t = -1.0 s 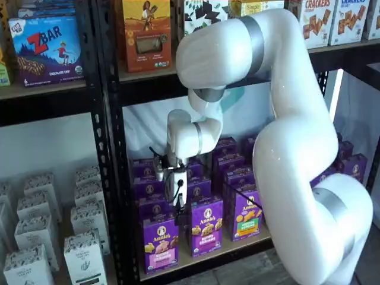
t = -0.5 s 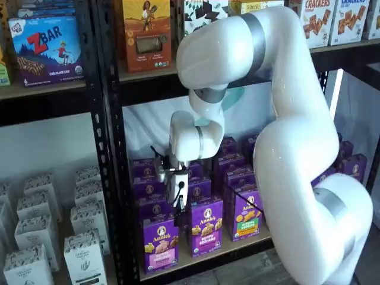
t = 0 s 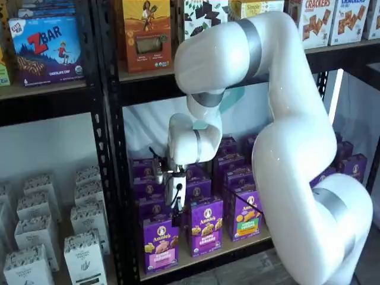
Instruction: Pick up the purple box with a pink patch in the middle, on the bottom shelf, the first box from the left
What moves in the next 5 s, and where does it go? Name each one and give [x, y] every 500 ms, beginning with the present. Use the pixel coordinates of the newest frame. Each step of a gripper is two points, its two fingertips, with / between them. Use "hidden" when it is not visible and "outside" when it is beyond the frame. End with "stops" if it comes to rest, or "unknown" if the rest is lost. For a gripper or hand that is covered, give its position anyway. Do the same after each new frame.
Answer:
robot gripper: [176, 226]/[172, 214] [174, 228]/[170, 215] [173, 231]/[169, 218] [174, 235]/[168, 220] [173, 237]/[168, 222] [172, 238]/[166, 223] [171, 239]/[166, 224] [171, 239]/[166, 224] [171, 238]/[166, 225] [169, 237]/[167, 230] [169, 236]/[167, 229]

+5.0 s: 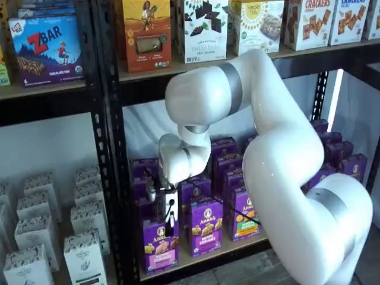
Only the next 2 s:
purple box with pink patch: [161, 245] [163, 246] [172, 246] [181, 245] [189, 244]
robot gripper: [169, 236]/[167, 229] [172, 236]/[170, 229] [181, 235]/[178, 228] [189, 233]/[187, 226] [198, 231]/[195, 224]

